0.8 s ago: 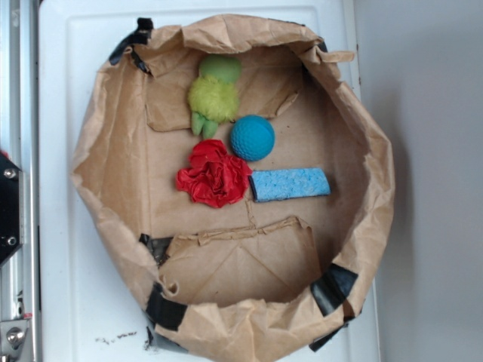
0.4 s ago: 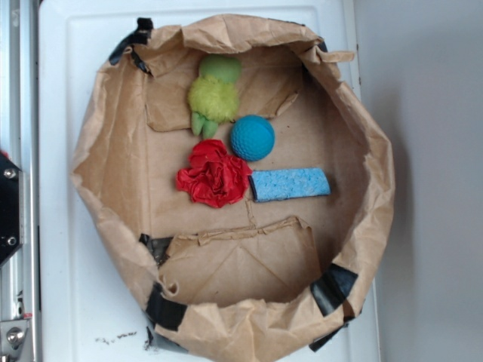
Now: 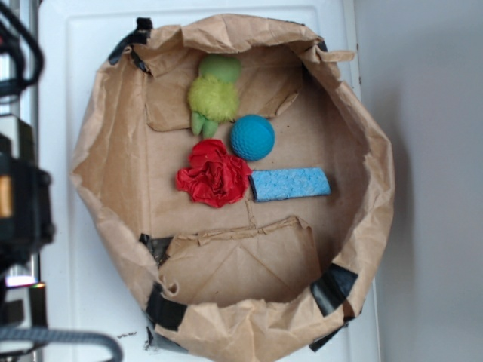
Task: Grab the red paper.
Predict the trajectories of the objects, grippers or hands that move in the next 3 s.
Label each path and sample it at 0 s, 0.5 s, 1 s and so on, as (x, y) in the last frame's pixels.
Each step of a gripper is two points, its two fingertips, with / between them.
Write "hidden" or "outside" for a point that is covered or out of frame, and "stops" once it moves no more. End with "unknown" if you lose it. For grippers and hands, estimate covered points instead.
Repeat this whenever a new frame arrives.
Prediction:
black robot gripper: (30, 137)/(42, 290) (54, 140)/(68, 290) (168, 149)/(180, 279) (193, 125)/(209, 236) (192, 115)/(221, 207) (198, 136)/(228, 211) (201, 150)/(225, 211)

